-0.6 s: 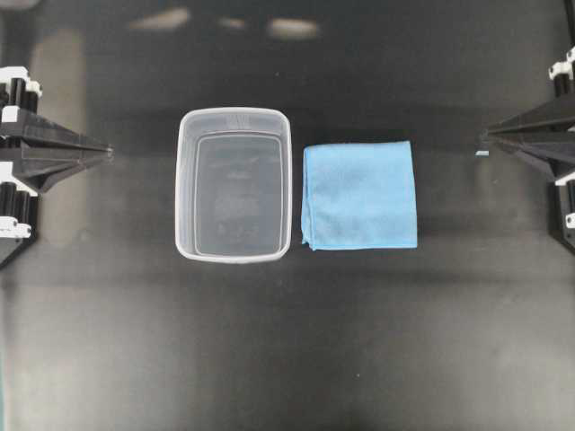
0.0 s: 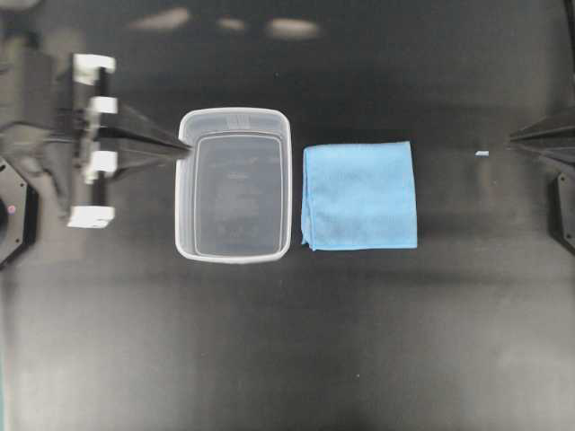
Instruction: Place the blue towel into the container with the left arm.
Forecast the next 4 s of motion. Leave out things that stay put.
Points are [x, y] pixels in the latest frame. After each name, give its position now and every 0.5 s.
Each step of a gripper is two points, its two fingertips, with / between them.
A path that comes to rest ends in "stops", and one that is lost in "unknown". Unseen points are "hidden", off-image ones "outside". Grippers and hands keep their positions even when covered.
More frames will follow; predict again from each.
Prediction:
blue towel: [360, 196] [360, 196] [360, 196] [360, 196] [361, 195] [354, 190] [310, 182] [267, 174] [233, 168]
robot's left gripper: [182, 144]/[182, 151] [263, 143]/[264, 160] [332, 124]/[338, 188] [371, 158]/[369, 214] [361, 181]/[360, 215] [382, 175]/[382, 184] [286, 138]/[286, 149] [247, 145]/[247, 155] [242, 140]/[242, 176]
robot's right gripper: [518, 142]/[516, 128] [533, 171]/[525, 108] [555, 171]/[544, 98] [562, 169]/[551, 94] [562, 169]/[551, 94] [567, 167]/[555, 93] [568, 167]/[556, 92] stops

